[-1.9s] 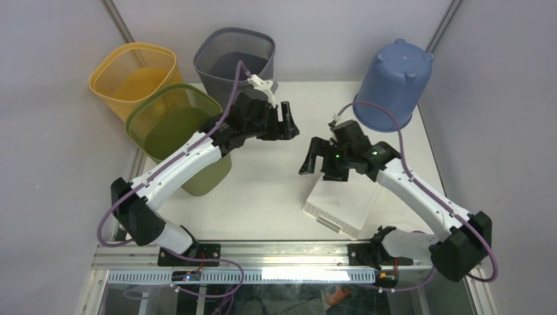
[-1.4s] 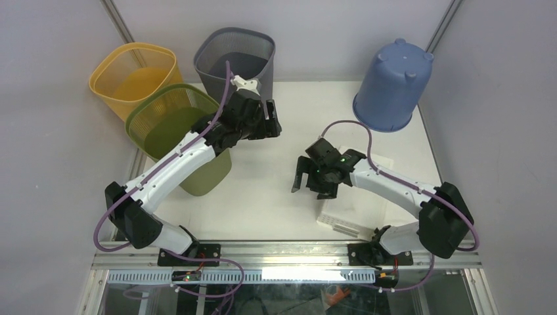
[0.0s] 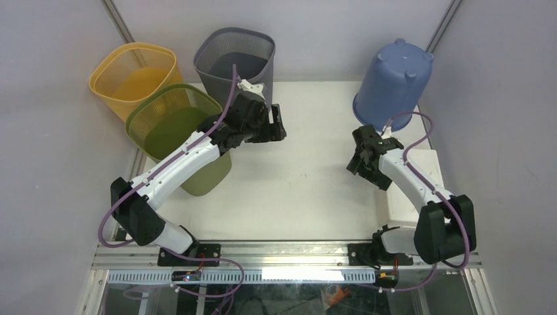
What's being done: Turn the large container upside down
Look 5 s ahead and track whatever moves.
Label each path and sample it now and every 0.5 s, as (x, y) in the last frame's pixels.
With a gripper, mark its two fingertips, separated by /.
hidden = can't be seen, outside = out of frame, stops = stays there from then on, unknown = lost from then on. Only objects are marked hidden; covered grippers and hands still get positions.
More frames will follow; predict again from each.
white plastic tray: (411, 189) (430, 188) stops
gray mesh bin: (237, 77) (237, 77) (237, 77) (237, 77) (237, 78) (244, 82) (281, 99) (314, 122) (323, 133) (328, 141) (329, 143)
robot's left gripper: (265, 135)/(285, 134) (265, 136)/(285, 134) (270, 99)/(295, 101) (252, 58)/(282, 64) (262, 70)/(278, 75) (275, 77)/(277, 77) (315, 95)/(316, 95) (329, 92)/(330, 92) (314, 99)/(315, 98) (305, 107)/(306, 106) (292, 116)/(306, 114)
robot's right gripper: (357, 173)/(381, 186) (363, 167)/(386, 179) (332, 156)/(355, 164) (332, 153)/(356, 160) (333, 154)/(357, 162) (333, 156)/(356, 164) (341, 150)/(365, 160) (371, 125)/(389, 141) (376, 123)/(394, 140) (375, 140)/(393, 158) (363, 148)/(378, 166)

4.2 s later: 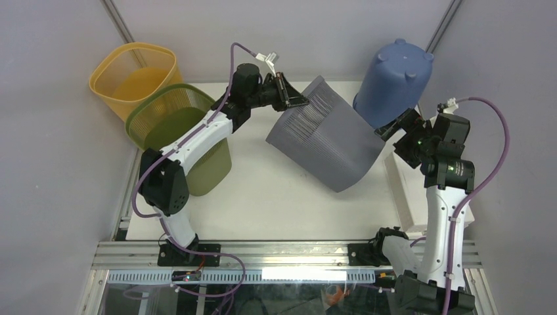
robot's left gripper: (309, 102)/(310, 101) (297, 117)/(306, 115) (291, 114)/(307, 114) (284, 114)/(304, 116) (276, 106)/(299, 111) (274, 104)/(295, 109) (282, 107)/(287, 108) (278, 104)/(283, 105) (285, 114)/(289, 115) (289, 132)/(294, 133) (287, 136)/(295, 138)
robot's right gripper: (377, 131)/(396, 149) (366, 150)/(383, 169) (362, 145)/(375, 162) (364, 153)/(368, 158) (364, 154)/(367, 158) (362, 153)/(367, 159) (360, 153)/(363, 157) (365, 135)/(366, 137) (358, 115)/(359, 117) (336, 107)/(340, 111) (348, 103)/(360, 107)

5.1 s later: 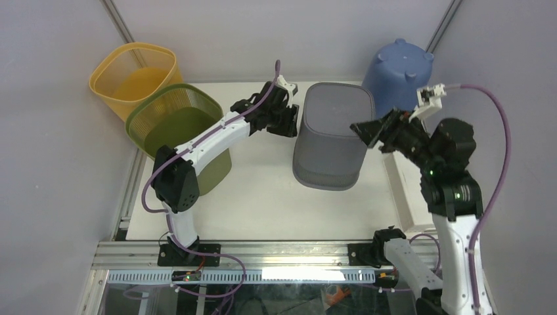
gray mesh bin: (332, 136) (329, 122) (325, 106) (321, 94) (319, 87) (317, 81) stops
green mesh bin: (183, 137) (183, 137) (183, 137) (183, 137) (183, 137) (183, 137) (202, 139) (236, 143) (290, 150) (316, 158) (316, 161)
robot's left gripper: (285, 131)/(296, 134) (264, 92)/(286, 96) (252, 93)/(275, 98) (247, 95)/(271, 99) (228, 105)/(255, 109) (205, 136)/(234, 140) (218, 142)/(221, 142) (262, 122)/(263, 122) (301, 117)/(302, 117) (296, 125)/(297, 125) (283, 136)/(291, 135)
robot's right gripper: (351, 123)/(366, 124) (332, 170)/(340, 172) (326, 126)/(336, 133) (315, 110)/(327, 119) (312, 93)/(325, 104) (335, 120)/(352, 129) (342, 136)/(360, 145) (348, 128)/(369, 138) (364, 125)/(389, 135) (360, 133)/(385, 142) (360, 142)/(387, 151)

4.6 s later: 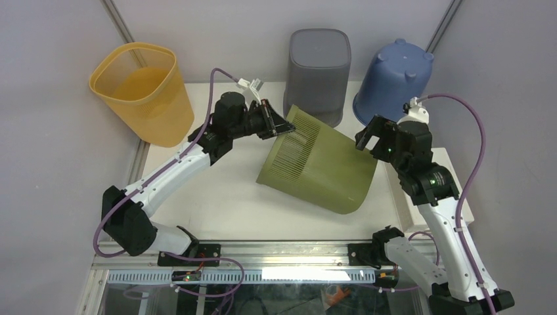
green mesh bin: (318, 160) (316, 162) (315, 163) (313, 164) (310, 159) (307, 153) (318, 146) (326, 150) (326, 153) (345, 151) (365, 147)
robot's left gripper: (294, 128)/(295, 127) (280, 135)/(292, 134) (270, 123)/(288, 124) (256, 135)/(274, 137) (258, 136)/(273, 138) (259, 134)/(274, 135) (259, 129)/(275, 130) (267, 152)/(282, 155) (267, 155)/(282, 157) (300, 171)/(315, 174) (311, 148)/(327, 148)
robot's right gripper: (358, 135)/(384, 144) (361, 146)/(388, 155) (349, 160)/(372, 169) (351, 164)/(374, 175) (344, 168)/(361, 176) (343, 159)/(352, 163) (343, 123)/(352, 126) (334, 102)/(341, 103) (330, 113)/(340, 116) (357, 115)/(380, 119) (353, 131)/(378, 126)

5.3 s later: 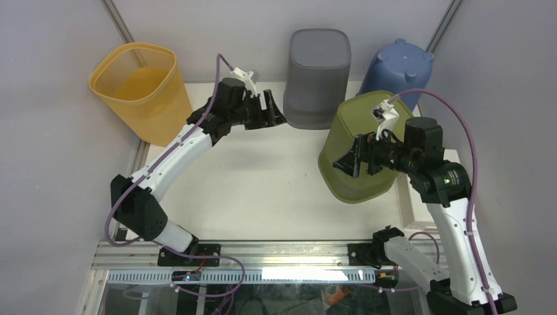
green mesh bin: (366, 147) (373, 133) (373, 131) stops
yellow mesh bin: (144, 93) (144, 93) (144, 93) (144, 93) (145, 93) (147, 93) (152, 92) (151, 91) (151, 91) (163, 104) (203, 102)
robot's left gripper: (269, 123)/(286, 120) (259, 128)/(278, 125) (242, 109)/(266, 107) (203, 79)/(232, 77) (144, 55)/(174, 47) (146, 77)/(172, 69) (153, 78)/(179, 70) (152, 68)/(179, 60) (168, 80)/(191, 74) (197, 78)/(199, 78) (222, 75)/(223, 75)
robot's right gripper: (334, 163)/(353, 155) (332, 143)/(354, 139) (321, 138)/(340, 134) (305, 149)/(319, 140) (298, 152)/(313, 144) (294, 153)/(310, 145) (291, 155)/(307, 147) (289, 156)/(305, 149) (288, 157)/(304, 150) (287, 157)/(303, 150) (289, 149)/(308, 142)

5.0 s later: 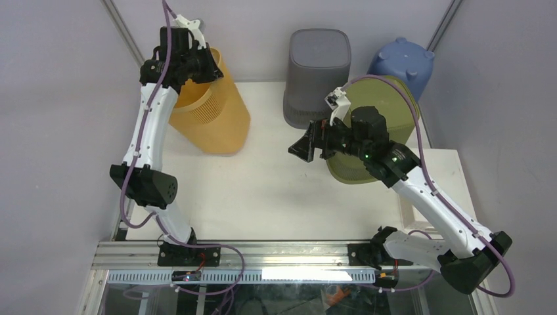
yellow mesh bin: (203, 102) (245, 132) (260, 150) (254, 157) (250, 156) (248, 157) (248, 157) (248, 157) (252, 155) (258, 152) (263, 148)
robot's left gripper: (221, 75)/(222, 75) (243, 101)/(244, 101) (239, 115)/(240, 114) (225, 124)/(227, 122) (218, 126)/(224, 122) (217, 130)/(228, 125) (205, 122)/(221, 117) (205, 123)/(209, 122) (207, 123)/(210, 123) (207, 121)/(210, 120) (215, 133)/(218, 132)
robot's right gripper: (289, 149)/(307, 142) (297, 138)/(319, 133) (280, 155)/(305, 146) (287, 158)/(314, 154) (274, 169)/(297, 169) (277, 168)/(301, 170) (277, 168)/(301, 171) (273, 167)/(296, 170) (271, 168)/(293, 169) (267, 152)/(289, 150) (250, 130)/(271, 126)

